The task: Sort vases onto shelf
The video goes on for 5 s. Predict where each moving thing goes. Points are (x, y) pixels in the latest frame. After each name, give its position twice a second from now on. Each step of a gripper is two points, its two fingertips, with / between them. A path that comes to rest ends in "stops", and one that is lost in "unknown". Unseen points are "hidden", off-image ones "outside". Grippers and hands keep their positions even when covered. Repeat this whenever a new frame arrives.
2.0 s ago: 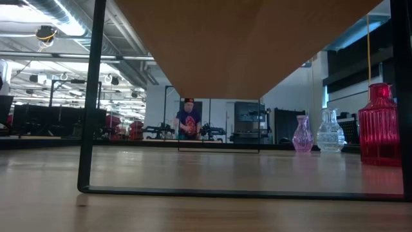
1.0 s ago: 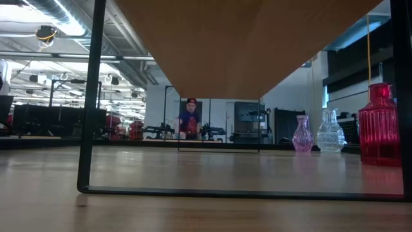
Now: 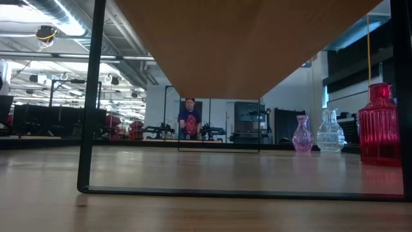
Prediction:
clear ribbed glass vase: hidden hidden hidden hidden hidden (282, 142) (272, 142) (272, 142) (272, 142) (272, 142) (285, 142)
black robot gripper: outside outside outside outside outside outside (275, 85)/(280, 88) (275, 95)/(279, 101) (268, 109)/(275, 116) (262, 125)/(270, 129) (274, 135)/(280, 137)

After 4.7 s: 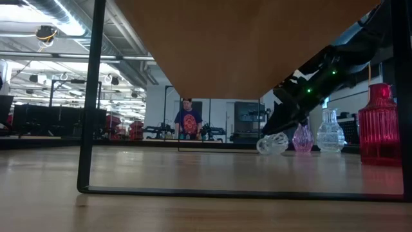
clear ribbed glass vase: (273, 142) (289, 143) (295, 143) (294, 143) (290, 142) (286, 142) (296, 118) (312, 95) hidden hidden (299, 69)
black robot gripper: (261, 131)/(268, 135) (280, 127)/(286, 131) (294, 120)/(302, 126) (299, 129)/(310, 136) (294, 135)/(306, 140) (289, 141)/(302, 145) (305, 117)/(314, 117) (328, 94)/(333, 91) outside outside (308, 72)/(314, 76)

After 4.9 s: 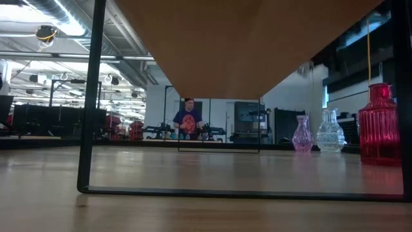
clear ribbed glass vase: (298, 60) (301, 106) (304, 117) (293, 84) (296, 86) (323, 102) (343, 108) (351, 105) (359, 103) (360, 105) (355, 111)
red glass vase: (382, 125) (382, 125) (382, 125) (382, 125) (382, 125) (386, 125) (392, 125) (398, 126) (404, 126) hidden hidden
black robot gripper: (310, 63)/(315, 66) (303, 112)/(310, 116) (306, 123)/(313, 128) (294, 83)/(308, 92) (295, 78)/(304, 89) (322, 88)/(332, 97) (344, 91)/(358, 97) (352, 85)/(367, 89) (359, 79)/(376, 82) (361, 79)/(378, 81) (357, 84)/(376, 86)

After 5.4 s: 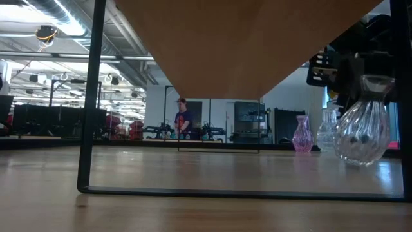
clear ribbed glass vase: (364, 122) (375, 113) (379, 115) (382, 116) (385, 117) (378, 126) (373, 126) stops
black robot gripper: (363, 95)/(384, 97) (370, 85)/(395, 87) (373, 86)/(397, 87) (375, 86)/(400, 88) (377, 87)/(403, 88) (342, 89)/(396, 86) (337, 72)/(389, 70) (350, 64)/(386, 64) (360, 70)/(387, 69) (369, 72)/(391, 72) (371, 80)/(391, 80)

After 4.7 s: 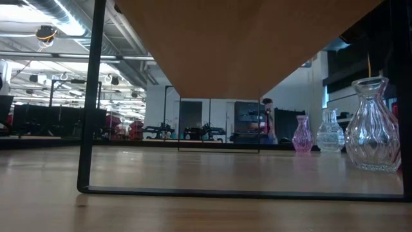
clear ribbed glass vase: (373, 126) (373, 126) (373, 125) (352, 100) (324, 54) hidden hidden hidden hidden hidden hidden
black robot gripper: (373, 72)/(392, 73) (370, 86)/(391, 85) (368, 97)/(384, 96) (348, 77)/(359, 76) (322, 33)/(331, 33) outside outside outside outside outside outside

